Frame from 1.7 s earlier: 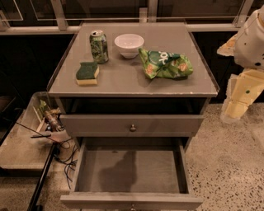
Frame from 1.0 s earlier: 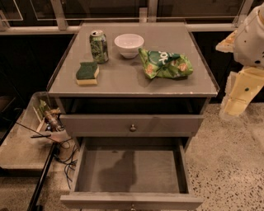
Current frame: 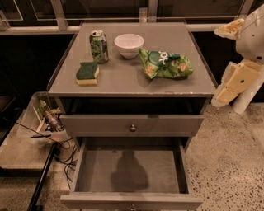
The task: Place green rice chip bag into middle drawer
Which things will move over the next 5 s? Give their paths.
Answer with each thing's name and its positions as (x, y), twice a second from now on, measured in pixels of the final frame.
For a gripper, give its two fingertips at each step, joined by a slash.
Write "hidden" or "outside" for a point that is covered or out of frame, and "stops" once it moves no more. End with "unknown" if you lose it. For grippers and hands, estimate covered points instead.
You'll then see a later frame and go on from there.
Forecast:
robot gripper: (215, 32)/(215, 104) (190, 35)/(190, 97) (179, 37)/(178, 92) (176, 37)/(173, 87) (172, 38)/(167, 83) (170, 44)/(165, 80) (167, 50)/(163, 77) (166, 55)/(163, 73) (166, 57)/(163, 71) stops

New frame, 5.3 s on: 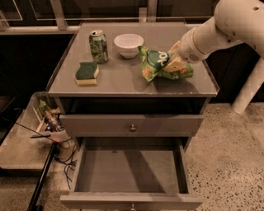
green rice chip bag: (165, 65) (168, 65) (174, 77) (181, 96) (186, 114) (183, 126) (177, 131) (174, 135) (165, 147) (157, 156) (151, 161)
robot gripper: (166, 55)/(163, 70) (171, 54)/(168, 70) (178, 66)/(175, 83) (185, 84)/(183, 103) (189, 104)/(186, 122) (186, 117)/(183, 132) (180, 122)/(179, 136) (177, 126)/(176, 140) (167, 138)/(166, 152) (159, 148)/(159, 163) (153, 154)/(152, 168)

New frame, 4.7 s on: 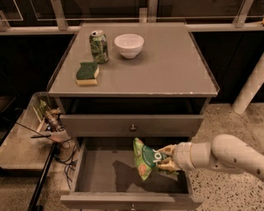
green rice chip bag: (154, 159) (149, 162) (147, 162) (146, 161) (145, 159) (144, 157) (141, 158) (139, 159) (139, 159) (138, 160) (136, 162)
robot gripper: (157, 152)/(156, 166) (151, 155)/(150, 169) (148, 156)/(148, 169) (147, 155)/(146, 167) (147, 153)/(146, 165) (146, 152)/(144, 163) (143, 153)/(141, 164) (141, 154)/(139, 164) (141, 154)/(139, 164) (142, 150)/(139, 168) (148, 141)/(137, 178)

